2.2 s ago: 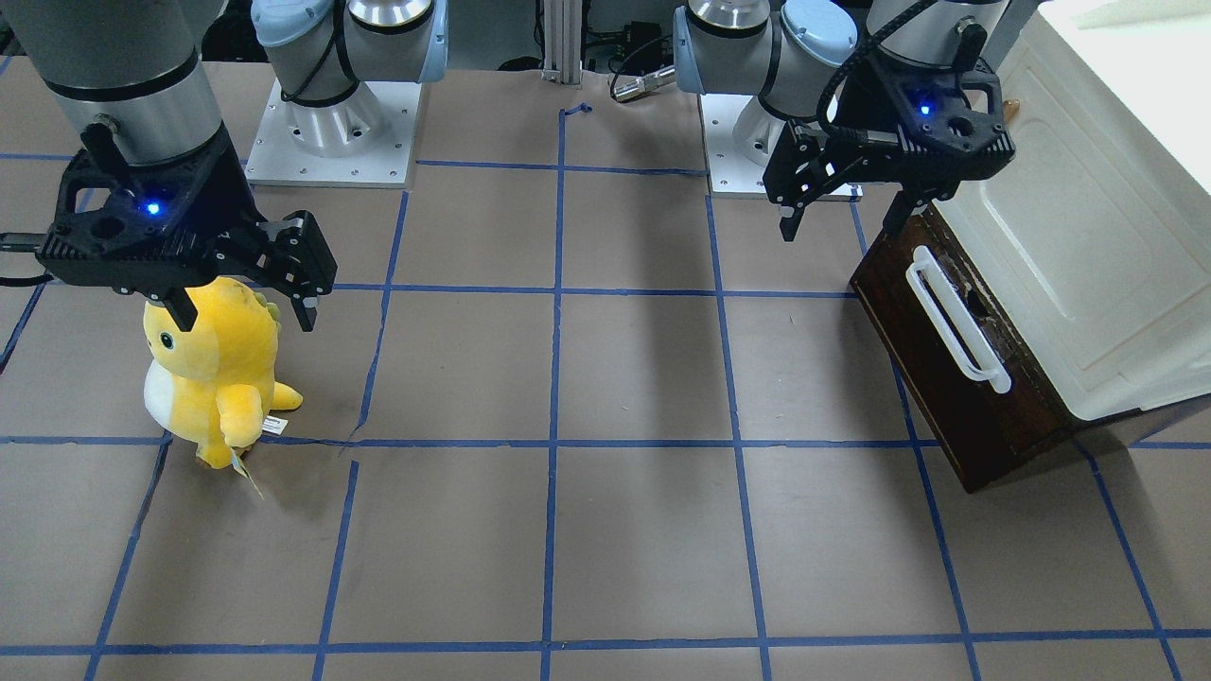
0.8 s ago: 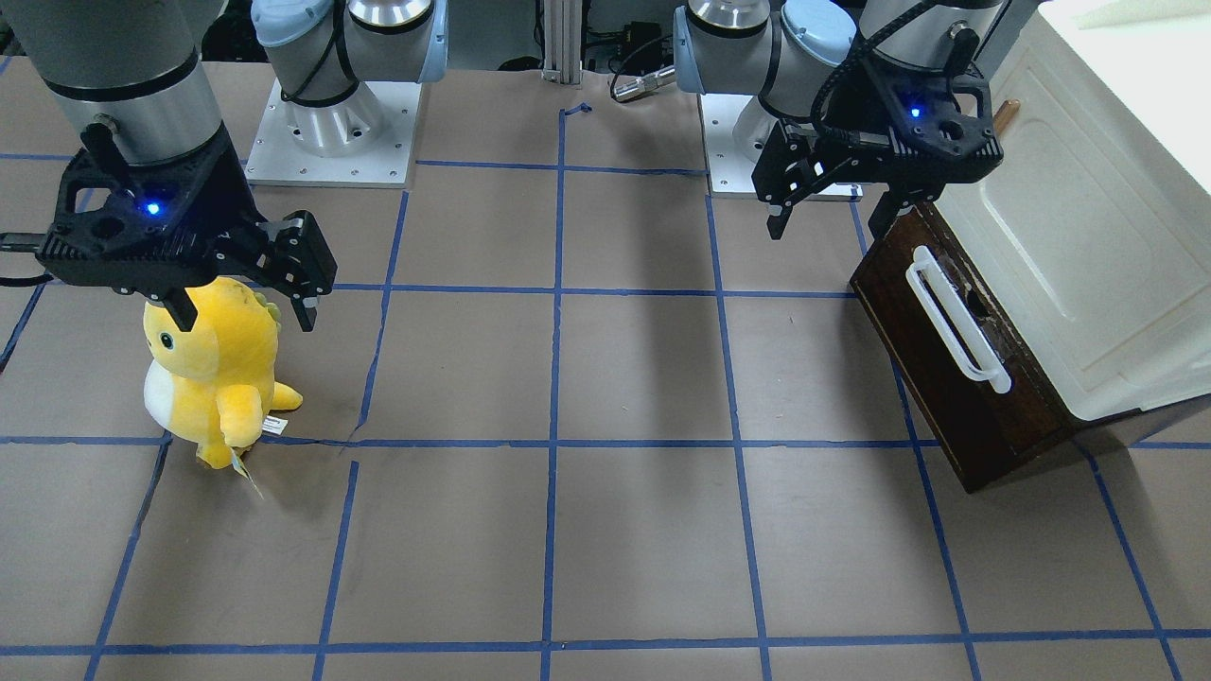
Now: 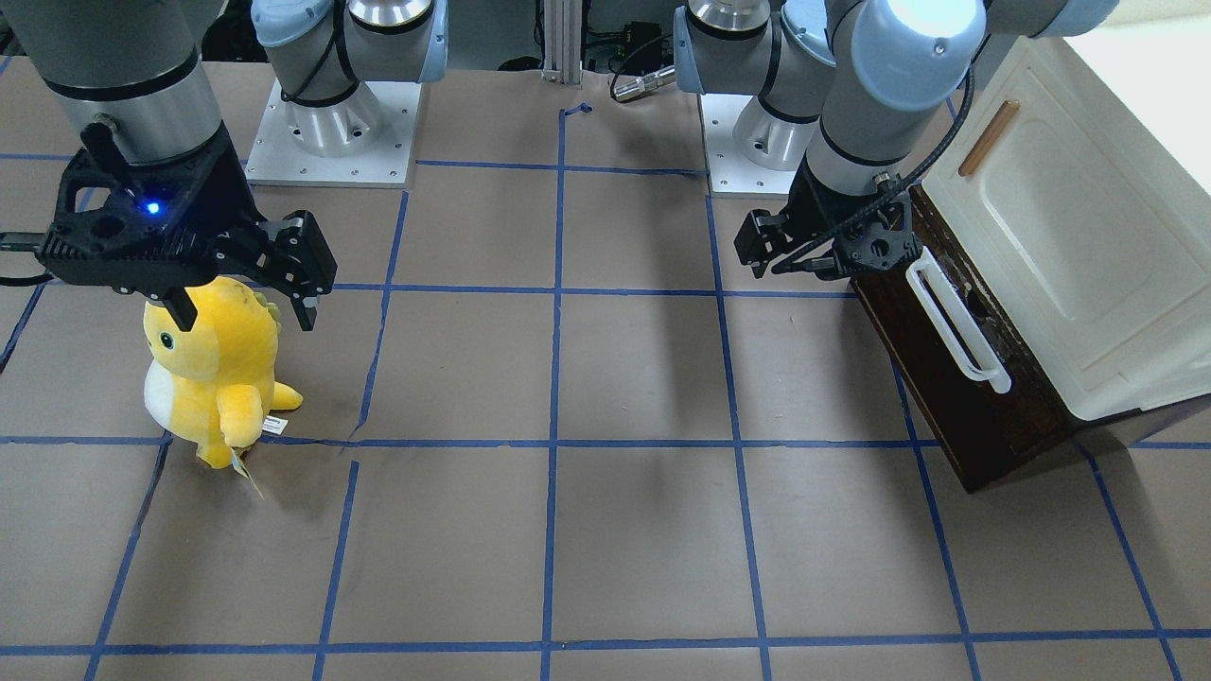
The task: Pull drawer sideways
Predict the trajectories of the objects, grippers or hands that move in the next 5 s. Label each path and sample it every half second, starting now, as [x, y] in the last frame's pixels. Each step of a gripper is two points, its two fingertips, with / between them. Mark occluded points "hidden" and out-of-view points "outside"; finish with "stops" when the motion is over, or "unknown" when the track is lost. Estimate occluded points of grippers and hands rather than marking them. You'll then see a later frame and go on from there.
robot's left gripper: [833, 256]/[759, 272] [858, 265]/[794, 298] [892, 272]/[827, 303] [946, 277]/[883, 302] [952, 298]/[890, 320] [955, 298]/[897, 318] [944, 293]/[918, 303] [947, 295]/[923, 305] [944, 300]/[929, 306] [943, 303]/[929, 309] [935, 306]/[921, 311]

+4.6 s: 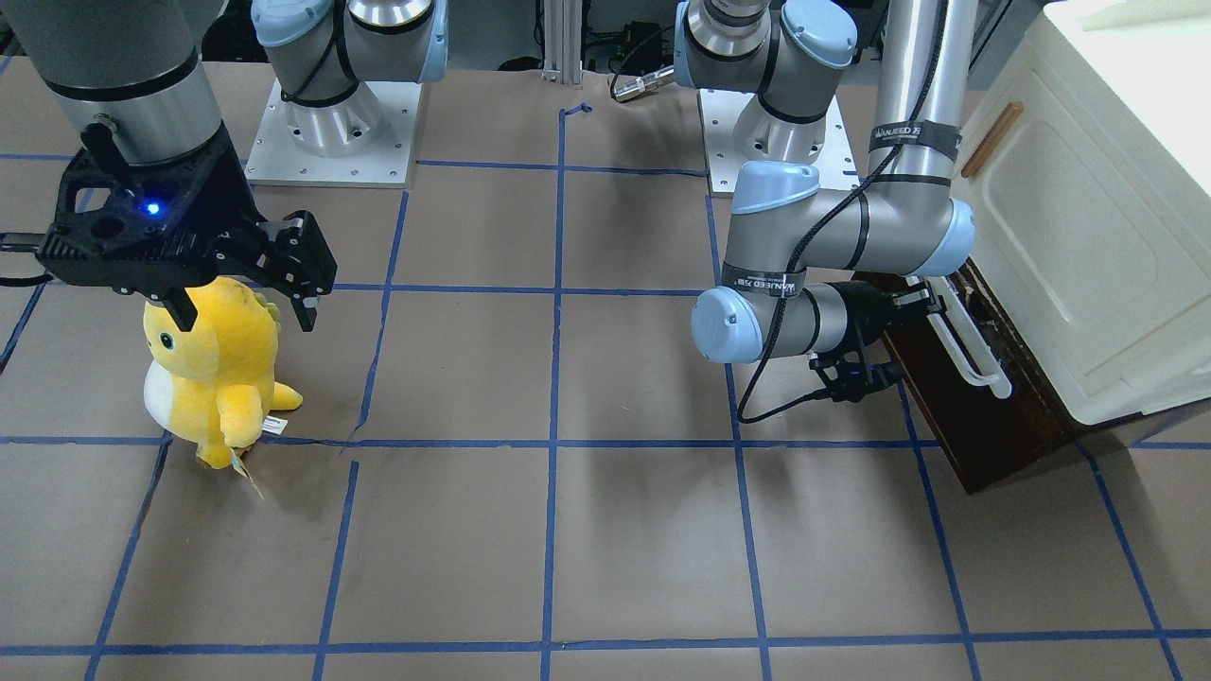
dark wooden drawer with white handle: [1046, 318] [1036, 320] [1024, 323] [1009, 326] [995, 328] [981, 330] [969, 332] [963, 334] [960, 335] stops
robot's left gripper: [943, 304]/[928, 309] [933, 306]/[918, 311] [919, 308]/[905, 314] [903, 313]/[890, 318] [891, 315]/[878, 320] [876, 316]/[863, 321] [863, 316]/[850, 322] [856, 318]/[844, 323] [864, 306]/[831, 320] [877, 240]/[801, 277] [895, 154]/[806, 192]

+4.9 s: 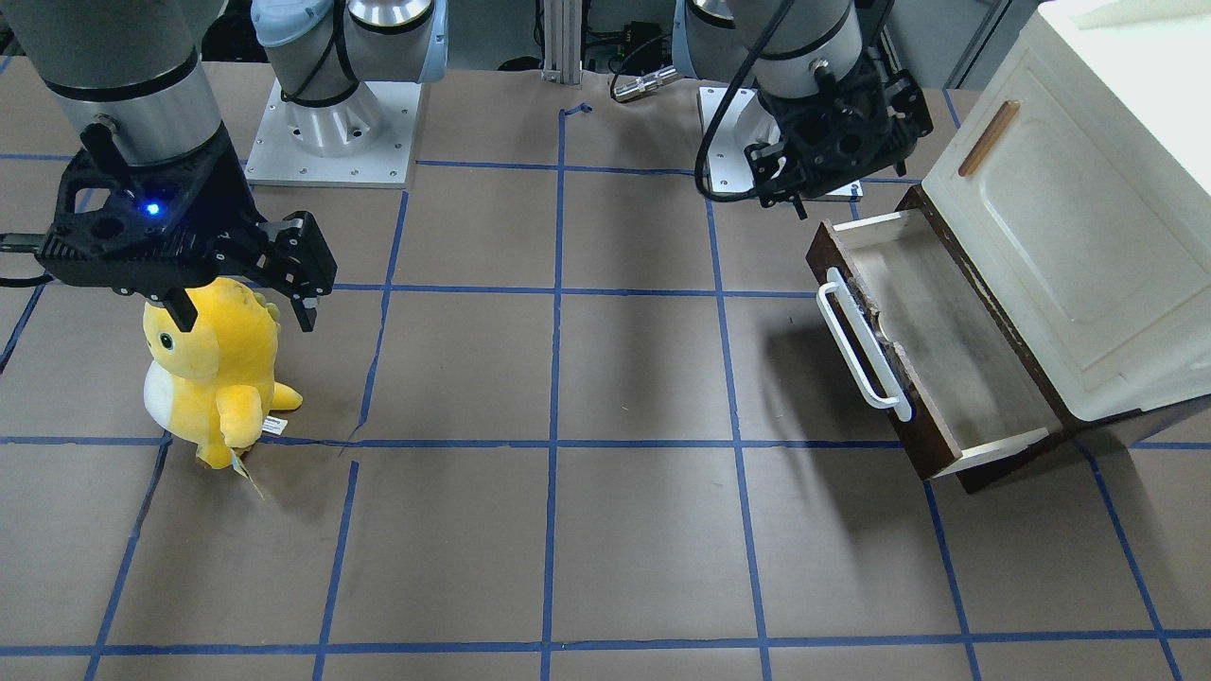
robot's left gripper: [895, 171]/[807, 211] [904, 129]/[818, 164] [925, 139]/[839, 164] [910, 196]/[826, 216] [902, 205]/[818, 225] [891, 207]/[807, 226] [874, 222]/[789, 238] [865, 236]/[776, 245] stops

